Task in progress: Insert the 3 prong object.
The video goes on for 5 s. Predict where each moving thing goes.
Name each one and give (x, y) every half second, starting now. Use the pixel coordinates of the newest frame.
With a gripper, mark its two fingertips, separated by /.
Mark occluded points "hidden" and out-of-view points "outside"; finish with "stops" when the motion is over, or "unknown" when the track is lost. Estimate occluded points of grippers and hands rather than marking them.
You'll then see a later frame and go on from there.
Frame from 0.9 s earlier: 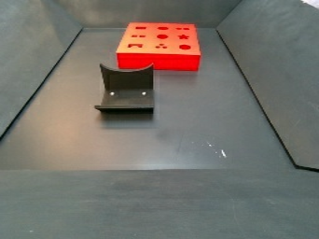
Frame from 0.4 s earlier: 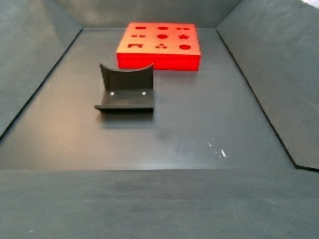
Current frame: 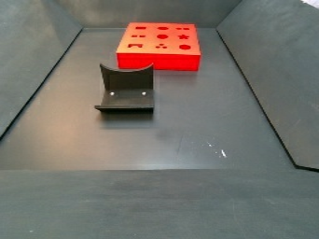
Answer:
brown three-prong peg: hidden hidden (167, 1) (162, 6) (161, 9) (162, 11) (163, 14) (162, 17) (161, 23) stops
robot gripper: outside outside outside outside outside outside (155, 6)/(169, 5) (154, 10)/(169, 9) (153, 18)/(168, 17) (154, 19)/(170, 18) (153, 21)/(168, 20)

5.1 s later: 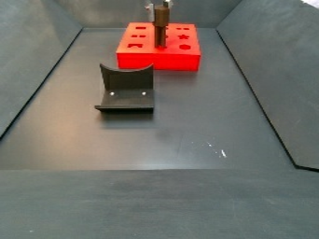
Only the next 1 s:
brown three-prong peg: (161, 26) (164, 29) (166, 34)
robot gripper: (153, 22)/(167, 20) (156, 26)/(170, 23) (158, 32)/(172, 30)

